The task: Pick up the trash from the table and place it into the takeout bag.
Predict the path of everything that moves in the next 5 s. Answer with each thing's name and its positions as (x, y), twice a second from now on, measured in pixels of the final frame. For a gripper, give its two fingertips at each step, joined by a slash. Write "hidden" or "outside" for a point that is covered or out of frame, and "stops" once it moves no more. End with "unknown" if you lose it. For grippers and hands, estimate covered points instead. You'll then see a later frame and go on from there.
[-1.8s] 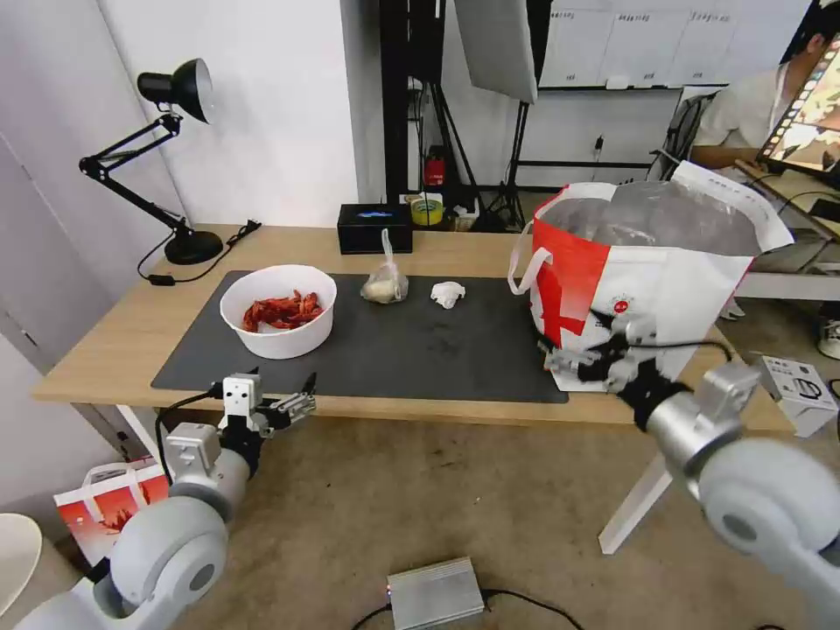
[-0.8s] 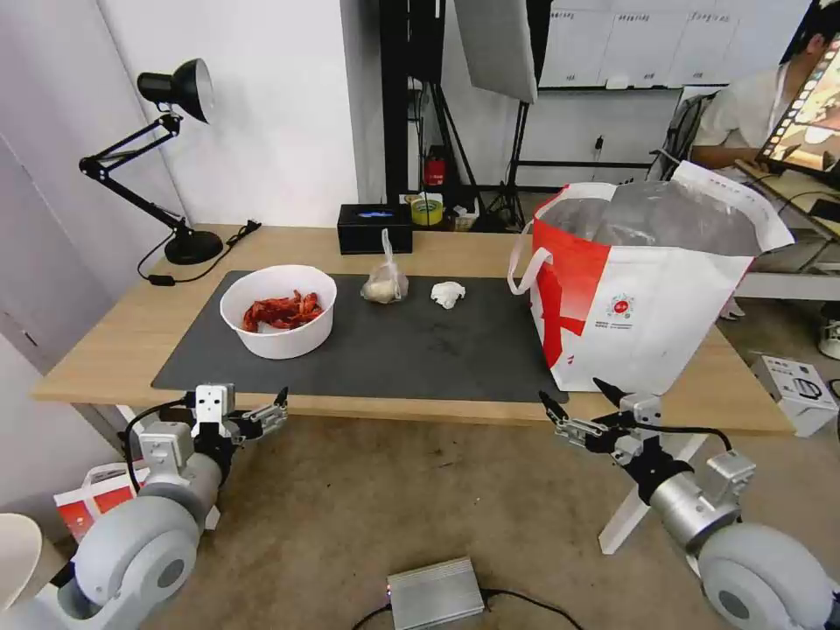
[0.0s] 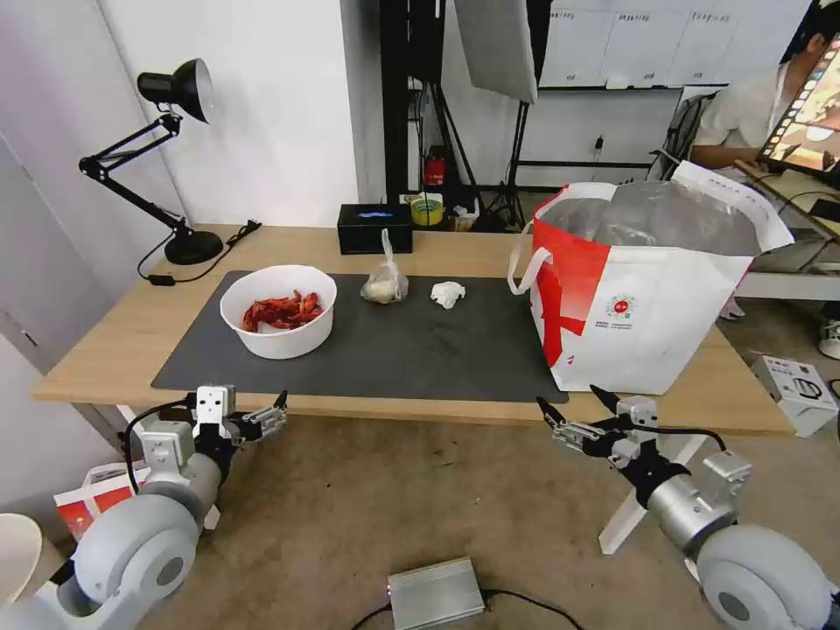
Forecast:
robot's left gripper: (226, 392)/(287, 393) (226, 392)/(288, 393) (237, 388)/(297, 390) (239, 386)/(300, 388) (237, 390)/(298, 391) (240, 392)/(300, 393) stops
robot's right gripper: (592, 390)/(539, 402) (582, 377)/(531, 387) (562, 367)/(513, 376) (541, 325)/(490, 330) (503, 298)/(453, 305) (491, 283)/(441, 290) (491, 274)/(441, 278) (484, 270)/(434, 273) (477, 265)/(429, 264) (464, 258)/(417, 257) (470, 262)/(424, 261)

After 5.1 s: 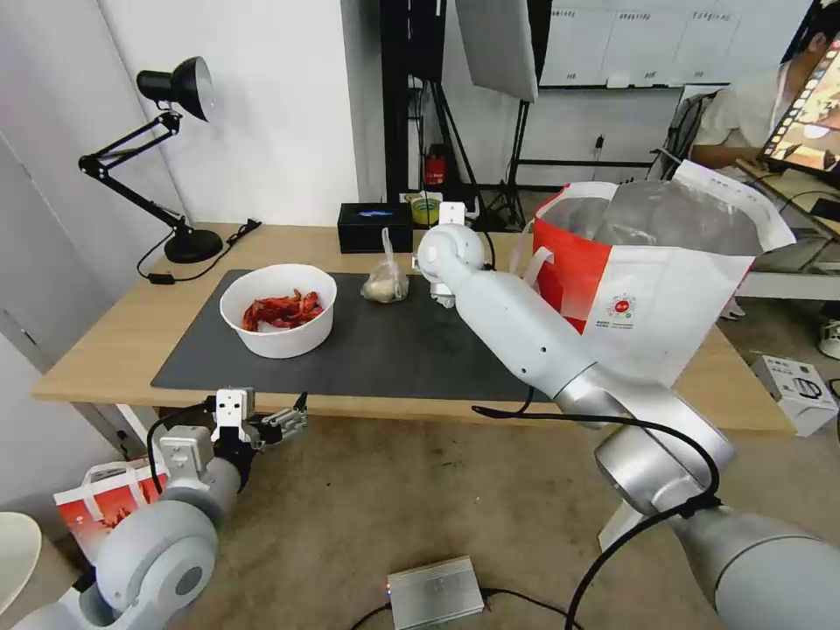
crumpled white tissue: (448, 294) (448, 294) (448, 294) hidden hidden hidden hidden hidden hidden (454, 197) (496, 170)
small knotted plastic bag of food: (385, 280) (385, 280) (385, 280) (385, 280) (385, 280) (390, 280) (402, 281) stops
white bowl of crayfish shells: (278, 311) (278, 311) (278, 311) (278, 311) (278, 311) (285, 310) (295, 308) stops
dark gray desk mat: (370, 336) (370, 336) (370, 336) (370, 336) (370, 336) (377, 336) (387, 339) stops
robot's right gripper: (472, 267)/(426, 265) (479, 280)/(434, 278) (475, 281)/(431, 280) (475, 286)/(431, 285) (472, 295)/(436, 294) (457, 300)/(445, 300) (456, 288)/(456, 288) (441, 253)/(441, 253) (441, 230)/(441, 230) (454, 208)/(454, 208) (486, 178)/(486, 177)

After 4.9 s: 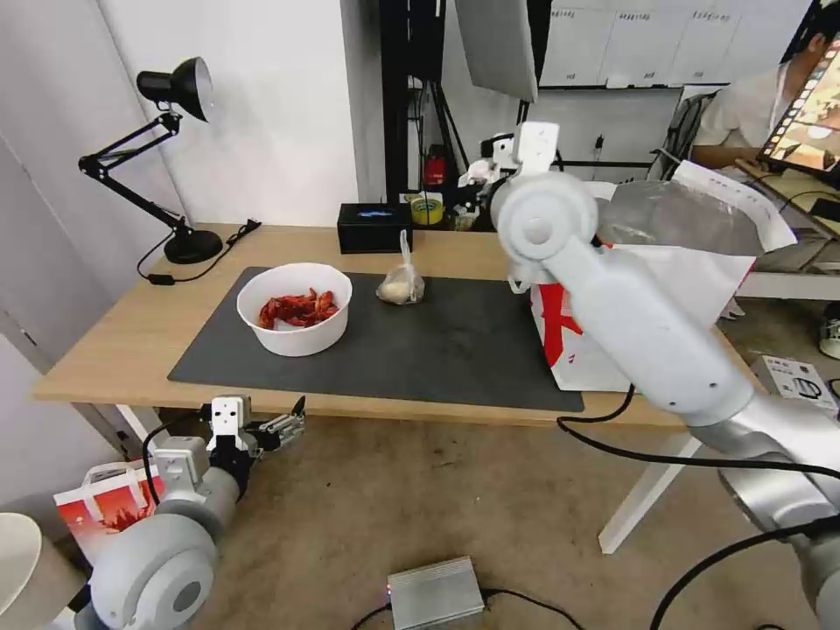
crumpled white tissue: (483, 173) (549, 157) (604, 168) (636, 189) (638, 196) hidden hidden hidden hidden hidden hidden
robot's left gripper: (243, 400)/(304, 399) (239, 404)/(301, 402) (249, 405)/(311, 404) (256, 403)/(318, 403) (258, 401)/(319, 401) (260, 400)/(321, 401) (257, 398)/(318, 399) (259, 392)/(320, 393) (254, 388)/(315, 389) stops
robot's right gripper: (482, 185)/(482, 185) (540, 157)/(540, 157) (610, 175)/(609, 175) (638, 206)/(638, 206) (655, 213)/(621, 207) (665, 210)/(602, 198) (627, 137)/(561, 135) (589, 248)/(527, 257) (587, 329)/(526, 339) (594, 379)/(532, 385) (591, 401)/(529, 409)

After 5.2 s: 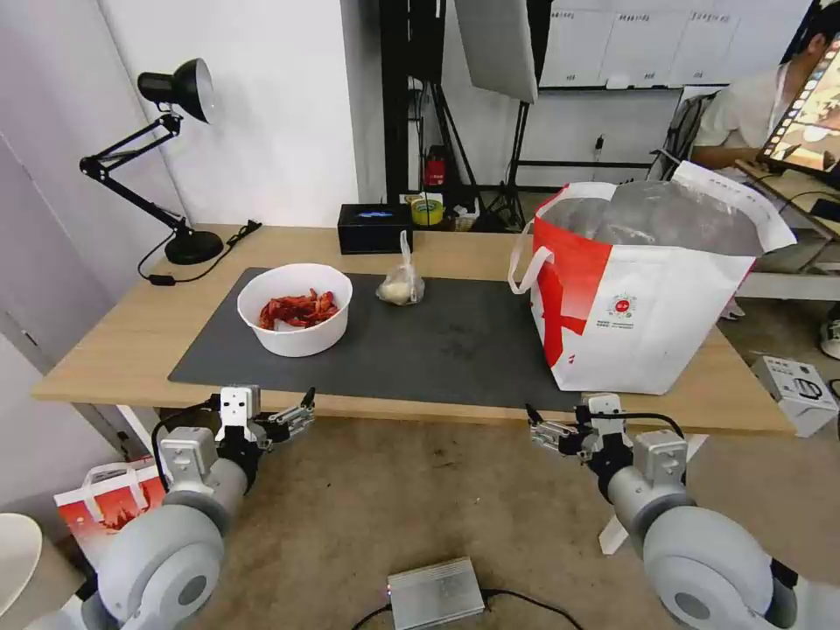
robot's right gripper: (589, 400)/(528, 409) (585, 402)/(525, 411) (558, 384)/(503, 394) (506, 301)/(456, 314) (460, 274)/(414, 284) (442, 254)/(398, 260) (424, 258)/(382, 264) (414, 265)/(372, 272) (413, 276)/(373, 286) (417, 280)/(377, 291) (410, 285)/(381, 292)

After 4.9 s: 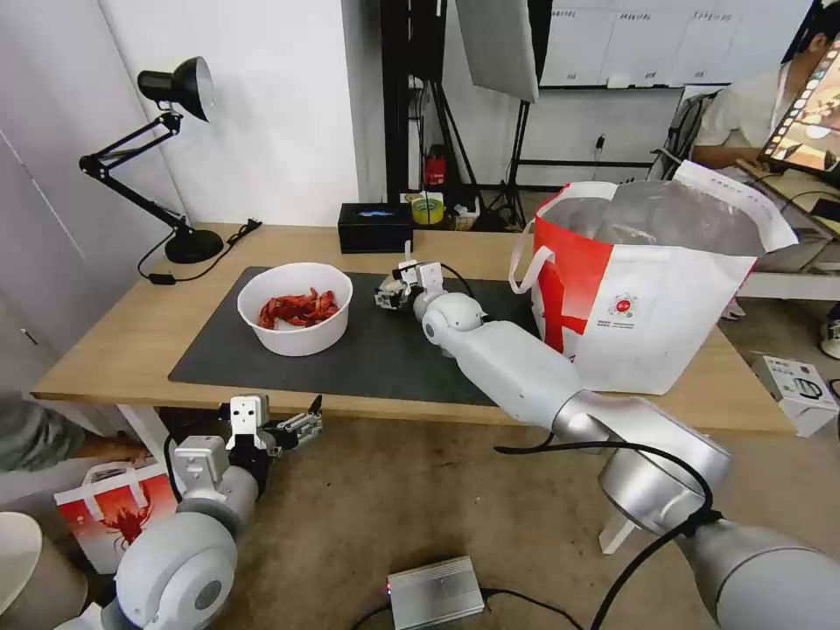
small knotted plastic bag of food: (400, 285) (404, 284) (409, 271) (420, 223) (455, 181) (530, 184) (605, 188) (612, 211) (621, 226) hidden hidden
red and white bag with crayfish print: (119, 516) (83, 566) (26, 614) hidden hidden hidden hidden hidden hidden hidden hidden
robot's right gripper: (411, 283)/(378, 292) (407, 289)/(394, 292) (408, 278)/(405, 278) (422, 228)/(419, 229) (458, 169)/(455, 170) (557, 158)/(553, 158) (612, 191)/(608, 191) (619, 216)/(616, 216) (640, 225)/(606, 224) (658, 223)/(594, 222) (642, 166)/(579, 161)

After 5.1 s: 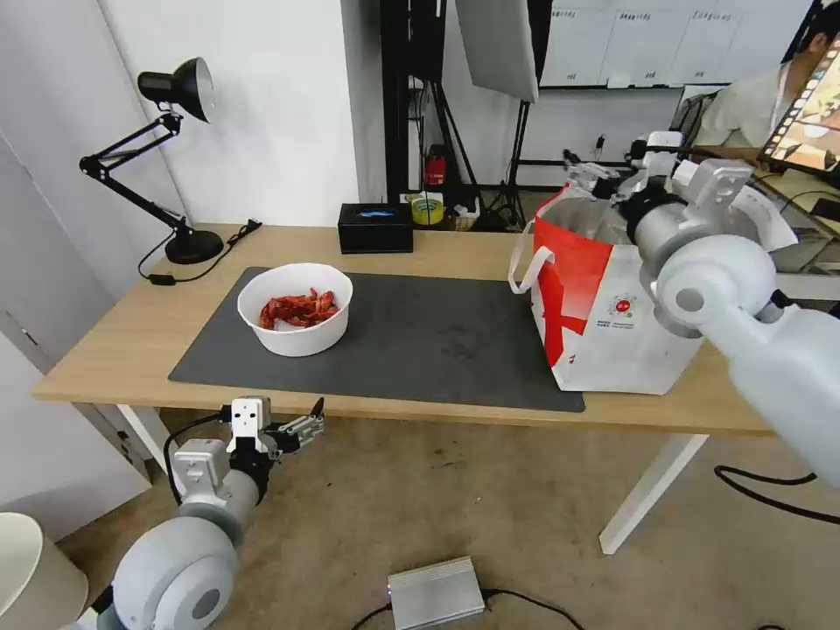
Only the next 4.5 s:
robot's left gripper: (262, 400)/(323, 400) (256, 396)/(317, 393) (247, 392)/(309, 389) (239, 394)/(302, 390) (229, 398)/(293, 392) (229, 399)/(293, 393) (228, 399)/(292, 393) (219, 385)/(281, 376) (207, 356)/(264, 341) (223, 333)/(270, 310)
robot's right gripper: (629, 157)/(567, 154) (571, 227)/(514, 234) (565, 306)/(508, 319) (572, 368)/(515, 381) (587, 399)/(527, 409) stops

